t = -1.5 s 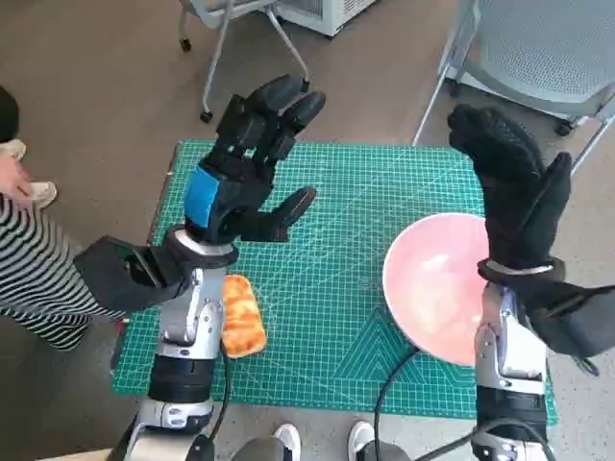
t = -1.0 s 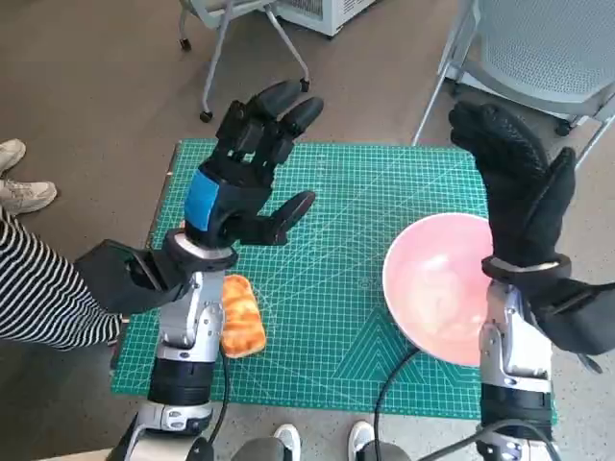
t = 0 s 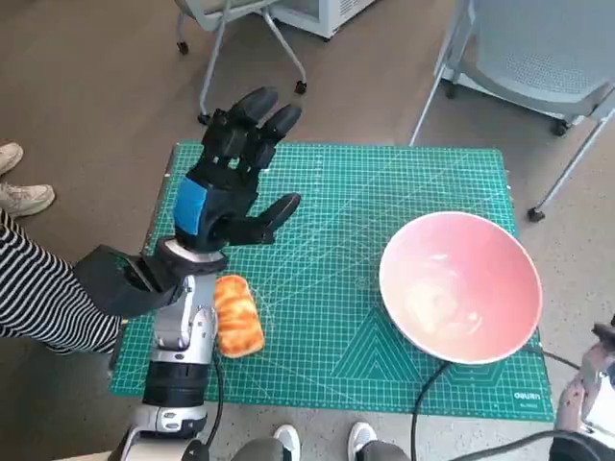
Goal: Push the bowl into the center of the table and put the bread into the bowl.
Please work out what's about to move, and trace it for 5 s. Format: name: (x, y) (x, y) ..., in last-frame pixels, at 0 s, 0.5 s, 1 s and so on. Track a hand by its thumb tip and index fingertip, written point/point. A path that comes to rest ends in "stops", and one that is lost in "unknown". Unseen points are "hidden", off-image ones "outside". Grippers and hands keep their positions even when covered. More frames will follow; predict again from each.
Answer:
pink bowl: (464, 289) (463, 288) (463, 287) (438, 273) (397, 256) (364, 248) (351, 244) stops
left robot hand: (297, 198)/(297, 109) (297, 198)/(295, 109) (296, 199)/(293, 109) (292, 202)/(288, 111) (284, 205)/(280, 115) (279, 206)/(274, 118) (276, 207)/(271, 119) (270, 208)/(264, 121) (268, 207)/(266, 114) (241, 239)/(263, 144) (197, 284)/(257, 226)
right robot hand: outside outside (588, 260)/(544, 234) (561, 241)/(516, 218) (519, 209)/(472, 190) (486, 183)/(440, 168) (482, 165)/(433, 149) (506, 147)/(452, 127) (517, 153)/(429, 113) (514, 160)/(422, 118) (522, 158)/(429, 116)

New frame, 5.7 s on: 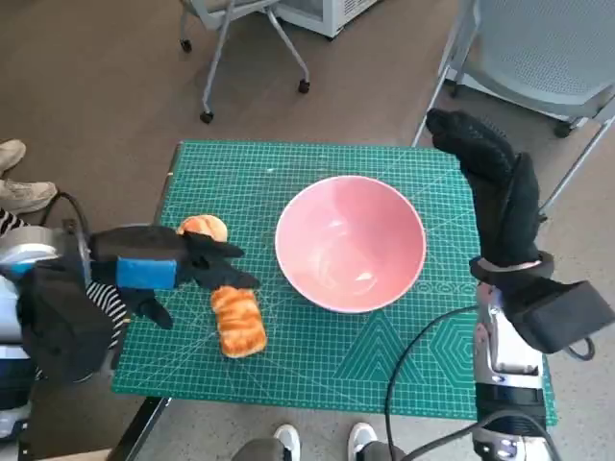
long bread loaf: (238, 316) (238, 316) (238, 316) (232, 317) (220, 309) (244, 277) (304, 236) (351, 211) (355, 231) (357, 246) (355, 255)
left robot hand: (169, 325)/(258, 284) (188, 328)/(268, 298) (206, 331)/(279, 311) (212, 331)/(273, 322) (201, 322)/(255, 316) (217, 288)/(279, 280) (274, 245)/(340, 236) (328, 230)/(389, 211) (332, 241)/(396, 214) (309, 236)/(386, 186) (244, 215)/(319, 140)
right robot hand: (525, 156)/(432, 115) (525, 159)/(434, 119) (526, 162)/(436, 122) (528, 167)/(438, 127) (530, 172)/(440, 131) (533, 172)/(443, 131) (537, 173)/(445, 132) (539, 175)/(447, 134) (549, 180)/(455, 137) stops

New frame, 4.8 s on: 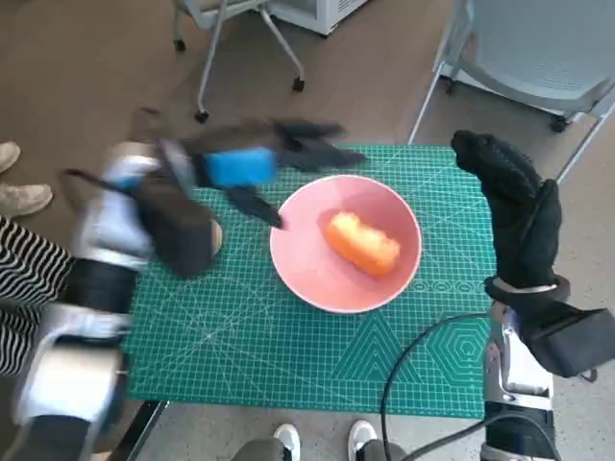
long bread loaf: (361, 244) (348, 267) stops
round bread bun: (201, 239) (201, 239) (201, 239) (201, 239) (201, 239) (201, 239) (193, 240) (186, 221) (209, 170) (281, 176) (322, 202)
left robot hand: (281, 224)/(363, 158) (200, 210)/(264, 127) (171, 227)/(223, 149) (173, 243)/(223, 170) (189, 261)/(236, 197) (197, 269)/(240, 219) (192, 266)/(227, 238) (183, 246)/(218, 218) (207, 196)/(240, 171) (273, 201)/(314, 182) (312, 224)/(354, 211)
right robot hand: (550, 181)/(458, 137) (550, 182)/(457, 138) (544, 180)/(452, 138) (543, 176)/(448, 135) (548, 177)/(451, 136) (556, 181)/(459, 139) (560, 184)/(461, 141) (562, 183)/(463, 140) (559, 184)/(461, 141) stops

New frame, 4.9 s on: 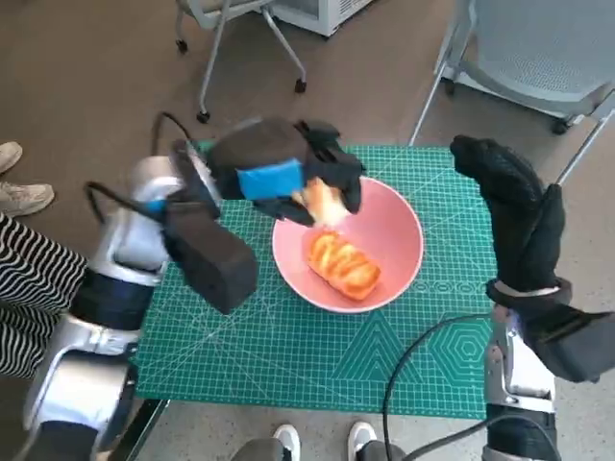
round bread bun: (321, 201) (324, 208) (329, 203) (353, 212) (370, 239) stops
left robot hand: (311, 222)/(354, 209) (315, 230)/(354, 218) (311, 228)/(371, 195) (313, 223)/(378, 166) (308, 225)/(373, 158) (312, 172)/(324, 50) (261, 161)/(273, 54) (269, 179)/(284, 67) (280, 188)/(299, 70) (285, 189)/(304, 69) (288, 188)/(308, 67)
right robot hand: (554, 186)/(457, 142) (560, 189)/(462, 143) (561, 189)/(465, 142) (558, 186)/(463, 141) (553, 183)/(460, 140) (560, 165)/(459, 119) (571, 125)/(454, 80) (569, 122)/(453, 76) (572, 124)/(457, 78) (575, 129)/(460, 82) (577, 135)/(463, 87)

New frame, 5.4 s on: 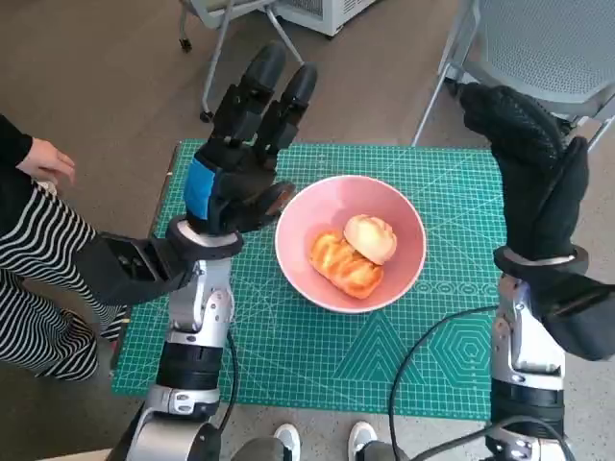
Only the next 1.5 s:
left robot hand: (291, 186)/(310, 66) (298, 189)/(316, 70) (302, 191)/(320, 71) (304, 193)/(322, 72)

